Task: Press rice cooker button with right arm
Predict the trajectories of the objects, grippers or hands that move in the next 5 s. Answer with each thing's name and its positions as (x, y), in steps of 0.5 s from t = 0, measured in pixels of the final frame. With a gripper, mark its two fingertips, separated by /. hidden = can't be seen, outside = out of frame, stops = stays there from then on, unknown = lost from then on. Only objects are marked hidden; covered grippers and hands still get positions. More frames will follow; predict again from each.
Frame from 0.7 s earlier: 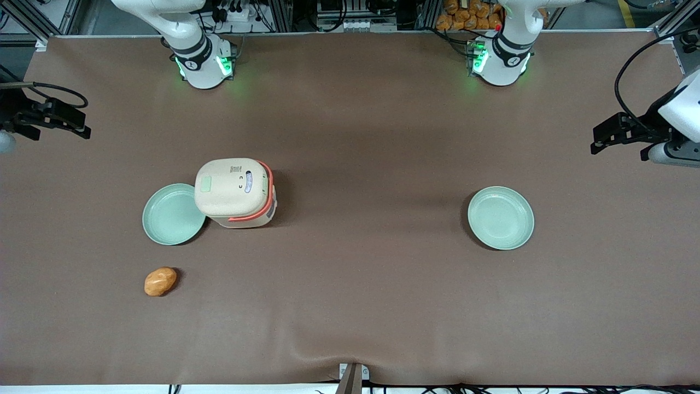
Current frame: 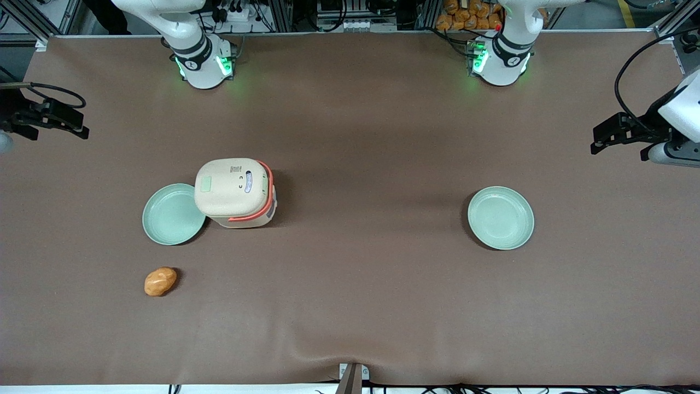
gripper: (41, 137)/(87, 136) (44, 138)/(90, 137) (83, 145)/(121, 142) (143, 153)/(147, 152) (169, 161)/(169, 161) (187, 169)/(188, 169) (202, 178)/(202, 178) (203, 180)/(204, 180) (205, 181)/(205, 181) (202, 183)/(203, 182) (181, 183)/(192, 180)

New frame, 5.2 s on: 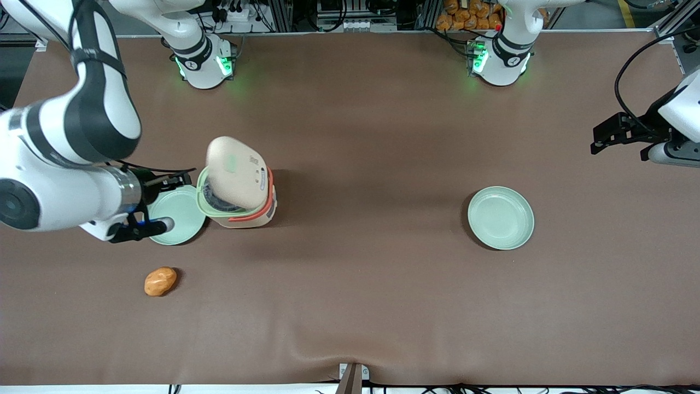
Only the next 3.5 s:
gripper: (173, 183)/(189, 179) (133, 177)/(172, 170) (93, 153)/(138, 145) (28, 121)/(78, 120) (8, 105)/(55, 108) (29, 125)/(72, 128) stops

